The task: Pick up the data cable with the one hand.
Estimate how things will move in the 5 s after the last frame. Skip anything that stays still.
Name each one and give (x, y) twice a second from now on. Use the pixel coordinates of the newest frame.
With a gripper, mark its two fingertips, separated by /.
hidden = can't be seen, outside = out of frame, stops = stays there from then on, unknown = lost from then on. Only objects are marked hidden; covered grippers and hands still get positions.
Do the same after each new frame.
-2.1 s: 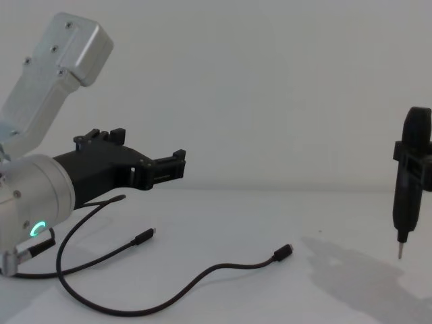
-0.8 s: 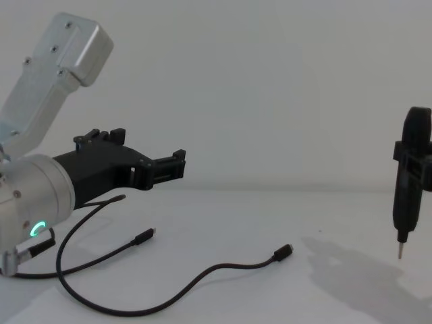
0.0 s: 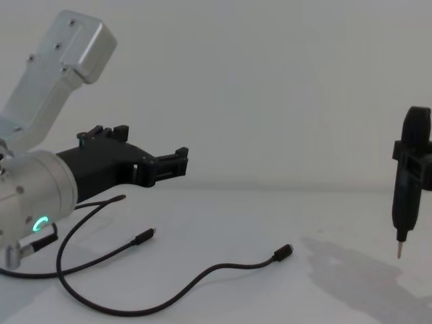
black test pen: (409, 175) (372, 155) (337, 140) (330, 135) (323, 130) (318, 134) (314, 141) (309, 154) (304, 168) (301, 173) (299, 176)
left gripper: (183, 157)/(123, 134) (214, 139)/(159, 109) (243, 144)/(196, 109) (245, 187)/(201, 151) (247, 230)/(206, 192) (248, 252)/(208, 213) (248, 270)/(210, 228) (246, 278)/(210, 235) stops
right gripper: (398, 151)/(423, 148) (362, 133)/(385, 130) (327, 120)/(350, 117) (321, 115)/(343, 113) (314, 110)/(337, 108) (309, 114)/(332, 112) (304, 121)/(327, 119) (299, 133)/(322, 131) (295, 148)/(317, 146) (292, 154)/(313, 152) (290, 157)/(312, 155)

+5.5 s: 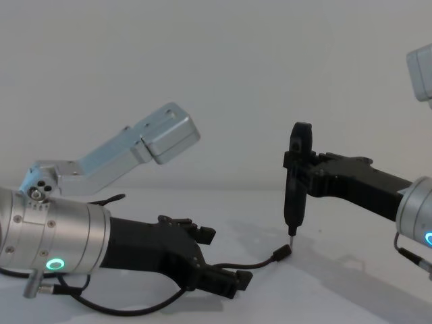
black test pen: (298, 180) (298, 180) (298, 180) (298, 180) (298, 180) (291, 176) (280, 170) (274, 167) (275, 167) (278, 169) (279, 169)
left gripper: (245, 280)/(209, 236) (240, 274)/(213, 241) (235, 268)/(218, 245) (230, 261)/(222, 250) (228, 258)/(223, 252) stops
right gripper: (288, 160)/(310, 158) (288, 160)/(310, 158) (288, 160)/(310, 158) (288, 161)/(310, 159) (288, 161)/(310, 159) (281, 157)/(303, 155) (270, 151)/(291, 149) (264, 148)/(284, 146) (265, 149)/(286, 147) (268, 151)/(289, 149) (268, 152)/(290, 149)

